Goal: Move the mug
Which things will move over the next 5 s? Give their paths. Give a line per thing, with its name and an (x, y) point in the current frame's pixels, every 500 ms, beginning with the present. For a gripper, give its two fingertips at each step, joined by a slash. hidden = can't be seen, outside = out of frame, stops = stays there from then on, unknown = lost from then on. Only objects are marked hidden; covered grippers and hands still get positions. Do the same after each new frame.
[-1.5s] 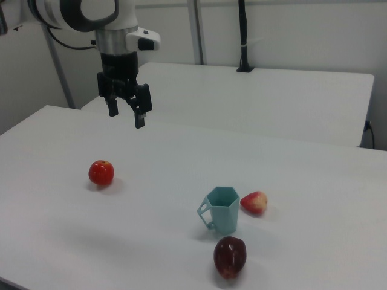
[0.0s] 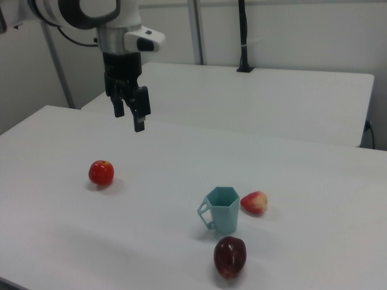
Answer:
teal hexagonal mug: (221, 210) (221, 210) (221, 210) (221, 210) (221, 210) (221, 210) (221, 210) (221, 209) (224, 207) (225, 206) (223, 199)
gripper: (140, 130)/(122, 118) (168, 165)/(158, 145) (195, 197)/(185, 175) (201, 210)/(187, 190) (208, 216)/(196, 199) (209, 218)/(200, 201) (209, 223)/(202, 207) (209, 223)/(204, 212) (208, 221)/(205, 214) (208, 219)/(206, 213) (209, 217)/(207, 211)

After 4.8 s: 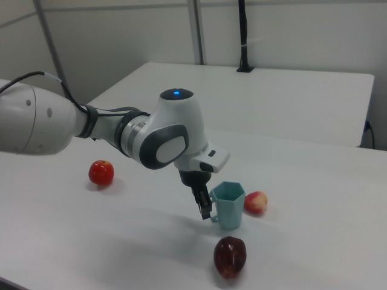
teal hexagonal mug: (226, 205) (221, 193) (216, 180) (195, 181) (172, 184) (148, 188) (136, 193) (127, 198) (126, 199) stops
gripper: (209, 218)/(206, 213) (211, 214)/(209, 209) (205, 200)/(202, 195) (181, 184)/(178, 180) (150, 186)/(146, 183) (134, 201)/(129, 199) (123, 206)/(118, 204) (117, 210)/(111, 208) (118, 217)/(100, 212) (122, 166)/(98, 160) (142, 144)/(118, 136)

